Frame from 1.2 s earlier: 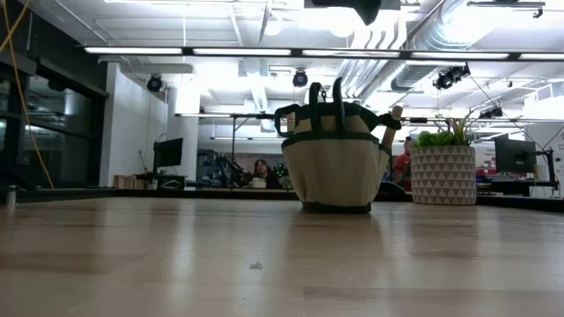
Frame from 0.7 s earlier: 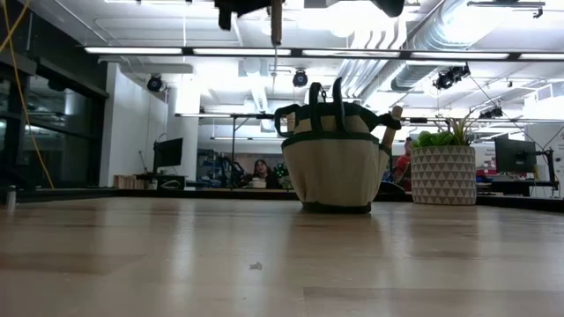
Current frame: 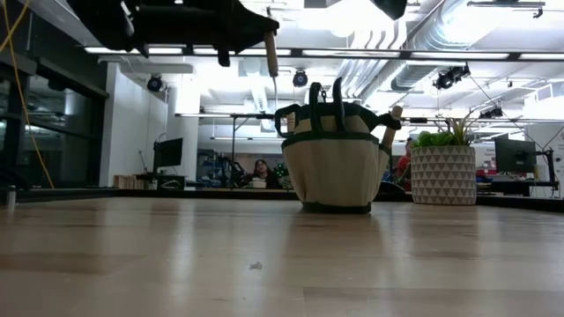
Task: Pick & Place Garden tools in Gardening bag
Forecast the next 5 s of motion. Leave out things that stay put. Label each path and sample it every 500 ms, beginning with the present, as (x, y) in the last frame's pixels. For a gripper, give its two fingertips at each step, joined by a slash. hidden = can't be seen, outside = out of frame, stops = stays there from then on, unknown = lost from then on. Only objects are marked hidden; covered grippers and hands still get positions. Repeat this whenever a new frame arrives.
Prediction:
wooden-handled garden trowel: (274, 75) (285, 93) (287, 110) (286, 125) (284, 129) (287, 128) (285, 138) stops
robot's left gripper: (277, 29)/(278, 25) (288, 49)/(290, 45) (294, 65)/(296, 61) (290, 85)/(293, 81) (292, 87)/(295, 83) (293, 84)/(295, 79) (292, 85)/(296, 76) (278, 73)/(278, 72) (275, 89)/(275, 89) (274, 79)/(274, 79) (245, 37)/(245, 37)

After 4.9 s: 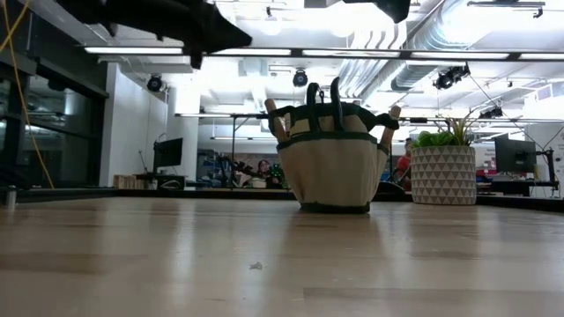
robot's left gripper: (254, 42)/(254, 42) (203, 29)/(203, 29) (162, 50)/(162, 50) (149, 61)/(149, 61) (152, 83)/(152, 83) (156, 92)/(156, 92) (155, 97)/(155, 97) (154, 96)/(154, 96) (151, 92)/(151, 92) (152, 84)/(152, 84) (150, 95)/(150, 95)
robot's right gripper: outside outside/(327, 2) (378, 3)/(372, 35) (428, 23)/(418, 52) (436, 50)/(428, 77) (443, 63)/(436, 89) (444, 69)/(435, 94) (444, 71)/(435, 93) (451, 67)/(437, 87) (459, 61)/(441, 81) (459, 62)/(441, 81)

